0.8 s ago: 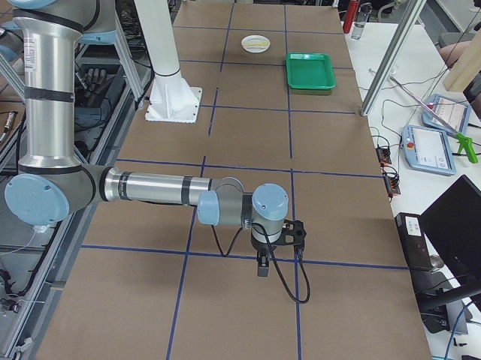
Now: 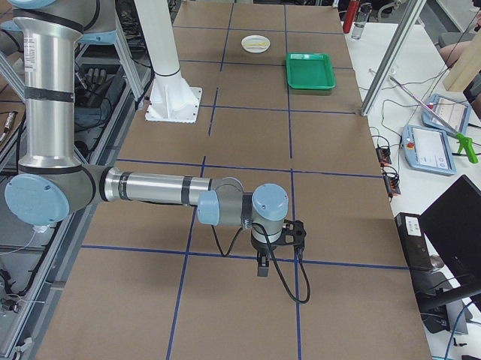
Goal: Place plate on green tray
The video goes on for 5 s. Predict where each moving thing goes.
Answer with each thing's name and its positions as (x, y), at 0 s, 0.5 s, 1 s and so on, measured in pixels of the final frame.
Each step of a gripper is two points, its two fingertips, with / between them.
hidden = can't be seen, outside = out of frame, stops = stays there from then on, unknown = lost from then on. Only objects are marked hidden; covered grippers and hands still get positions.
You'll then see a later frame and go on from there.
white plate with yellow utensil: (256, 43) (256, 43) (256, 43) (256, 43) (256, 43) (256, 43) (256, 43) (261, 45) (277, 50) (293, 55) (305, 60)
right gripper: outside outside outside (261, 31)/(261, 28) (259, 35)/(259, 32) (258, 38)/(258, 35) (258, 38)/(258, 35) (262, 39)/(262, 37) (275, 44)/(274, 42) (288, 48)/(286, 47) (298, 52)/(296, 50)

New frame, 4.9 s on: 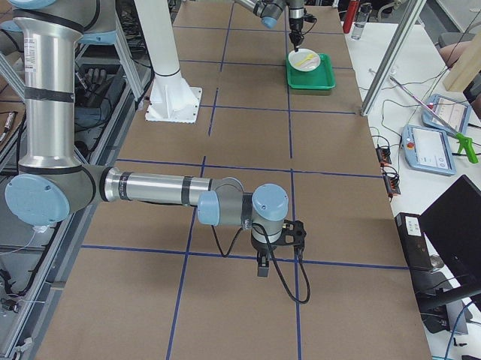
white plate with yellow utensil: (304, 59) (307, 63) (310, 66) stops
right gripper: (297, 52)/(295, 50) (301, 52)/(297, 51) (304, 53)/(299, 51) (306, 50)/(299, 48) (298, 38)/(293, 34) outside outside outside outside outside outside

